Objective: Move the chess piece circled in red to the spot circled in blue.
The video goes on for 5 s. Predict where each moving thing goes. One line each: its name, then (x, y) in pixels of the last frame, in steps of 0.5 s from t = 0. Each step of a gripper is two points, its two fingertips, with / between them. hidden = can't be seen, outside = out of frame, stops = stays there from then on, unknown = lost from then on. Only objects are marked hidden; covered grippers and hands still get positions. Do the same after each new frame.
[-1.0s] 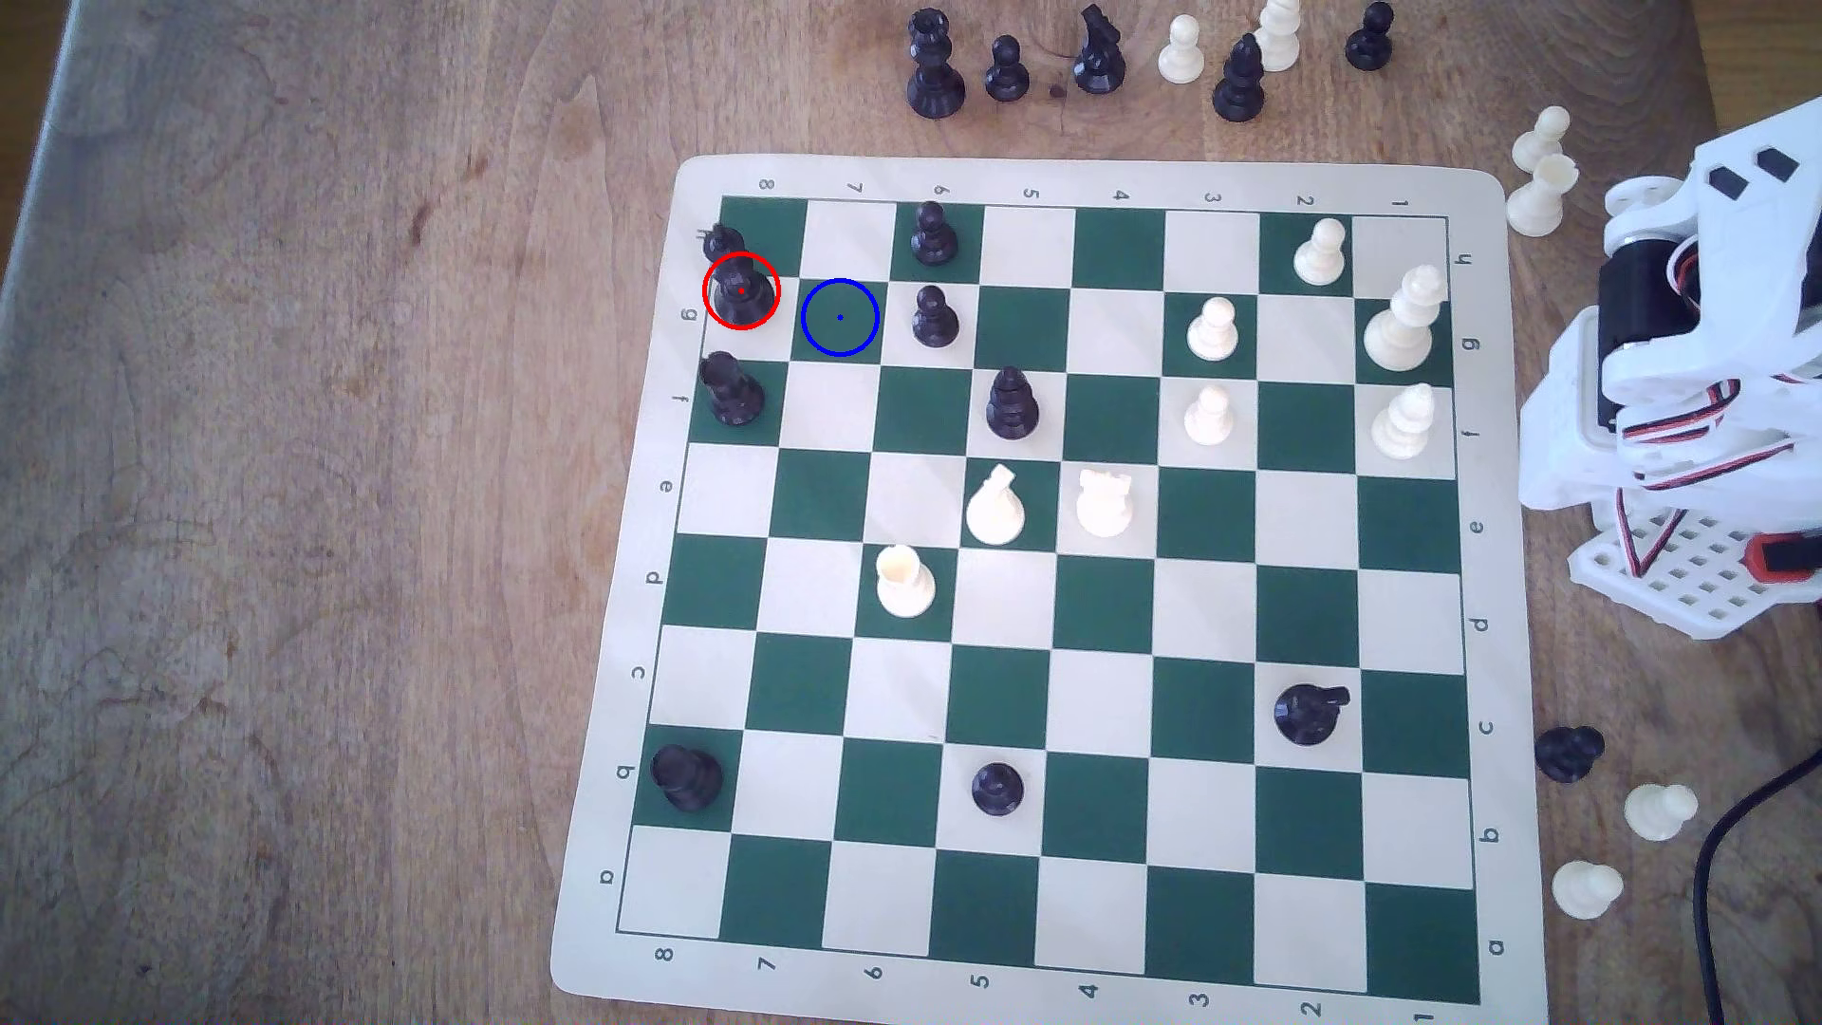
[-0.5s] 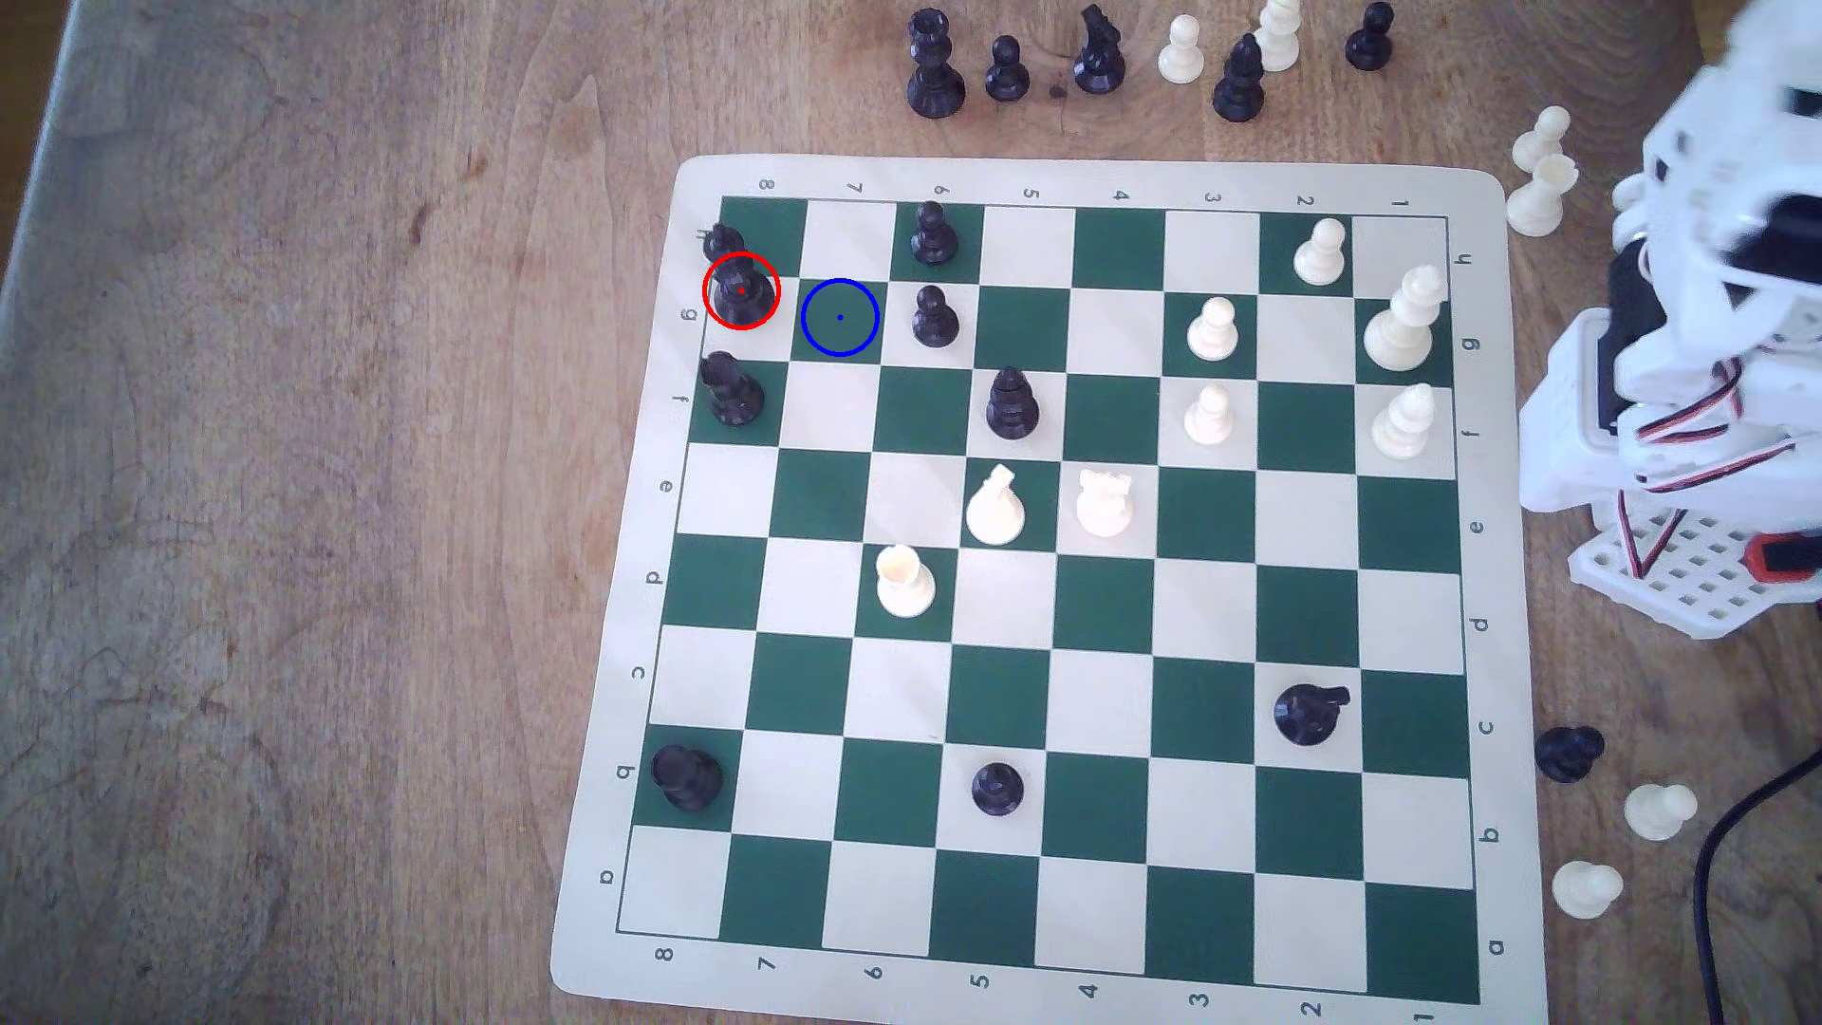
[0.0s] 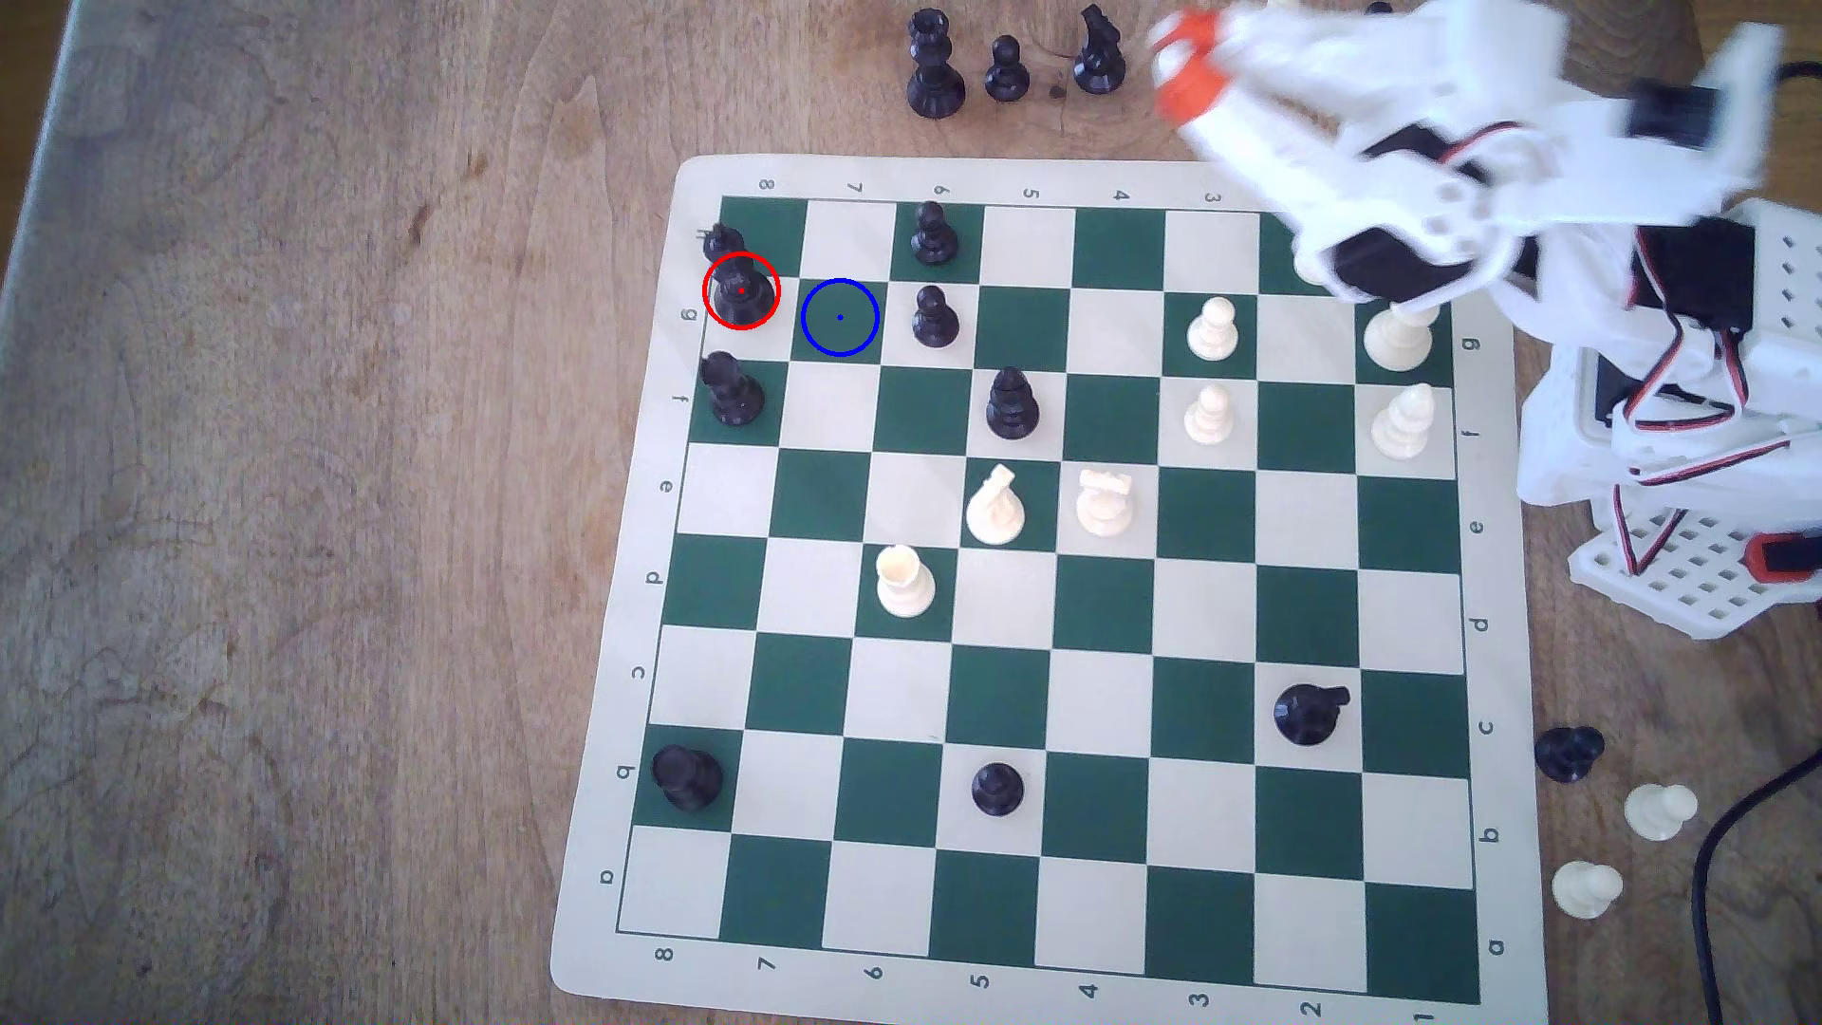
gripper: (1143, 86)/(1144, 86) (991, 193)/(991, 192) (886, 186)/(886, 186) (745, 213)/(749, 197) (719, 207)/(731, 178) (706, 230)/(722, 188) (694, 246)/(709, 205) (704, 249)/(720, 209) (707, 274)/(720, 239) (708, 273)/(715, 253) (690, 232)/(697, 211)

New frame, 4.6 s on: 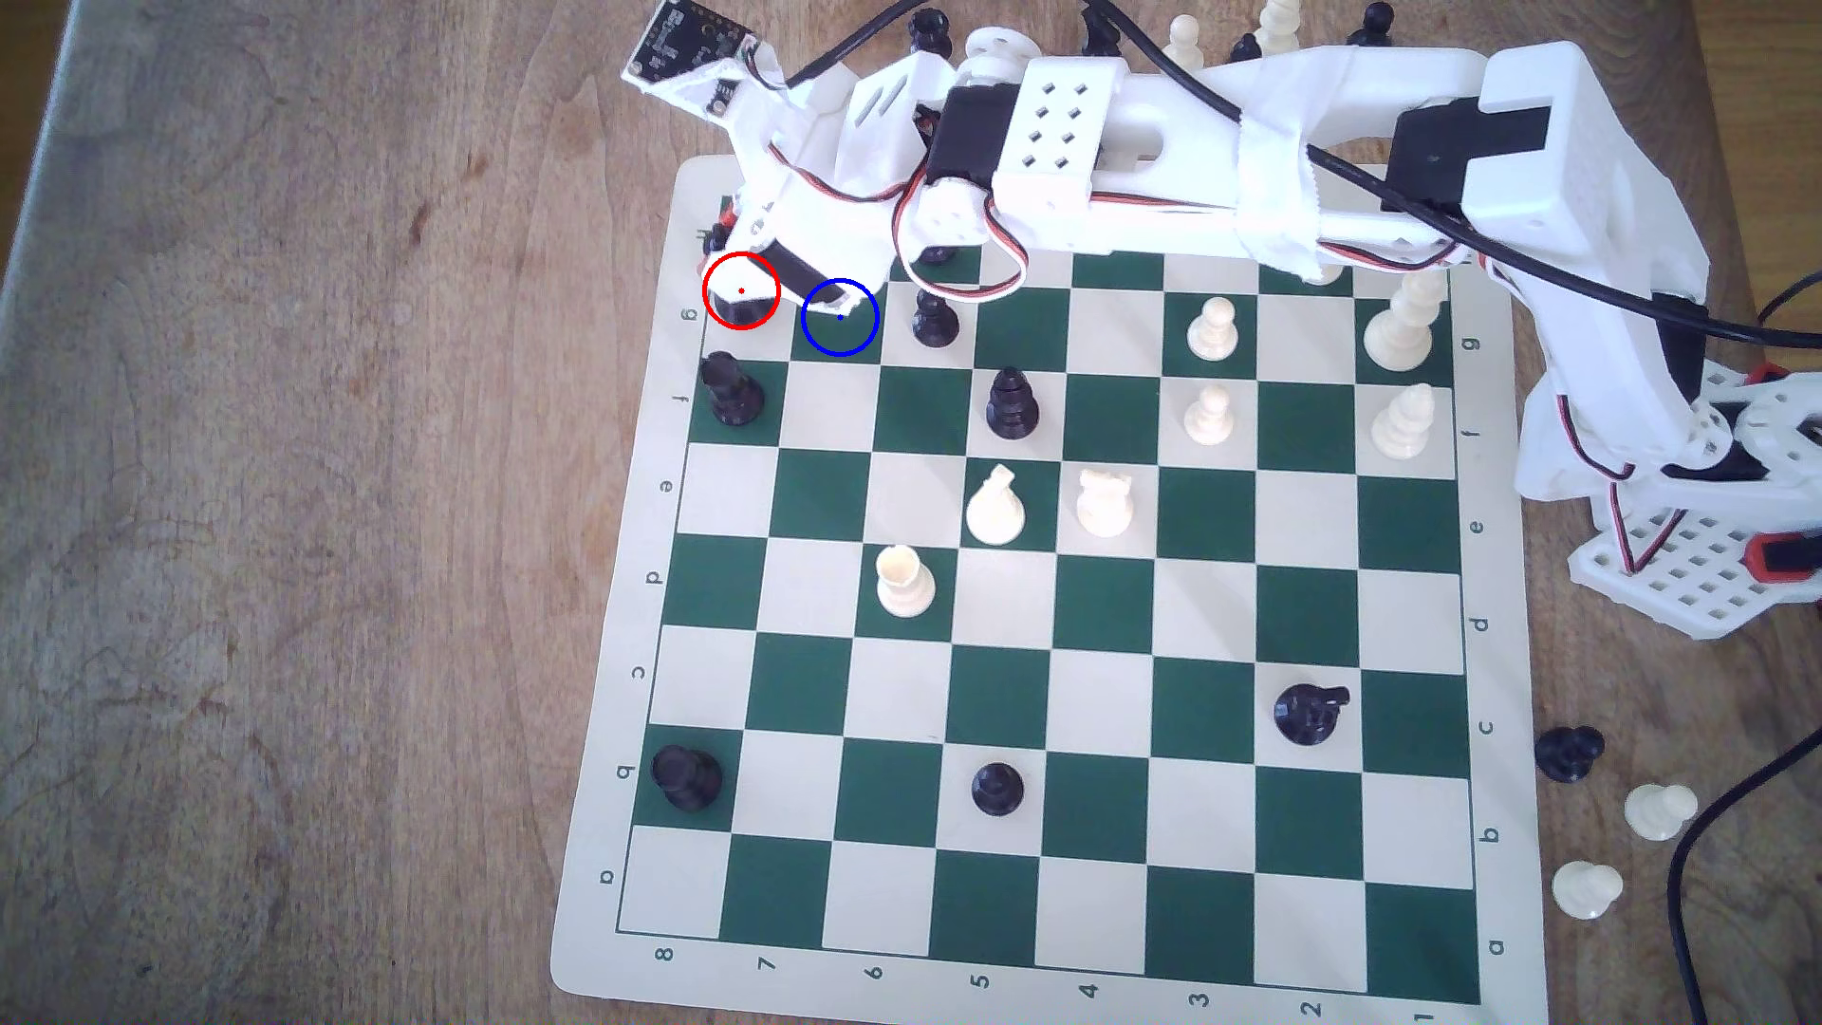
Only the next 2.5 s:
black chess king: (737, 279) (779, 283) (820, 287) (835, 296) stops
gripper: (708, 273)/(715, 253) (711, 258)/(717, 236) (788, 278)/(793, 257) (810, 292)/(815, 270) (813, 293)/(818, 272) (798, 296)/(804, 274)

